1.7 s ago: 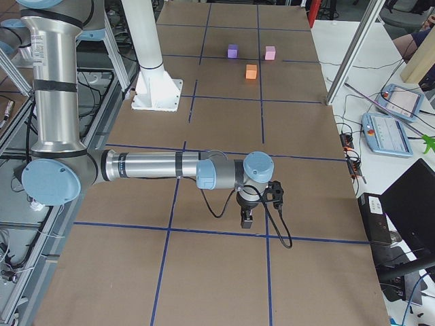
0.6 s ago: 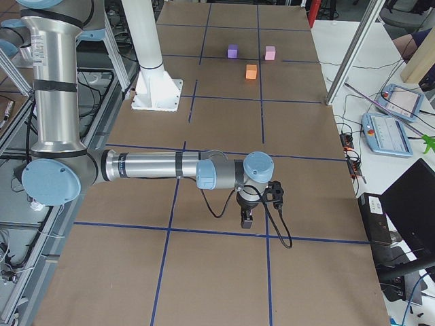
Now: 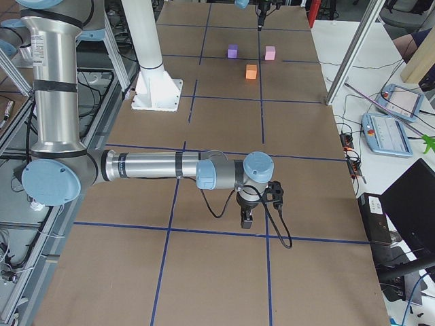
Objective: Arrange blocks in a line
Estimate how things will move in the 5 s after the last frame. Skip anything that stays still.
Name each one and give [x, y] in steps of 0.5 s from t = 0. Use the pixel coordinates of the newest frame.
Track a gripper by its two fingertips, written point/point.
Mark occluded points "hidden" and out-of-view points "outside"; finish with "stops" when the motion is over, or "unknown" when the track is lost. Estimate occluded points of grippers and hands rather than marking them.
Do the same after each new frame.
orange block: [251, 72] [251, 72] [251, 72] [251, 72] [251, 72] [251, 72] [254, 67] [253, 58] [252, 48] stops
robot's left gripper: [258, 28]/[255, 33] [254, 52]/[252, 59] [250, 60]/[249, 68] [248, 64]/[247, 71] [247, 66]/[247, 74] [248, 68]/[247, 75] [248, 69]/[248, 74] [253, 52]/[253, 56] [248, 43]/[247, 46] [249, 46]/[248, 49] [250, 48]/[250, 52]

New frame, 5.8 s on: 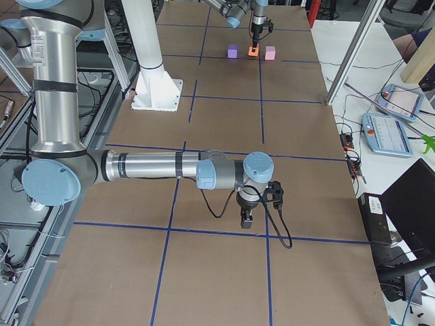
robot's left gripper: [249, 50]/[249, 53] [248, 52]/[247, 55] [247, 53]/[246, 56] [247, 50]/[247, 56] [251, 39]/[251, 45] [256, 24]/[256, 29] [256, 23]/[255, 28] [257, 16]/[254, 22] [257, 3]/[254, 8] outside/[252, 1] outside

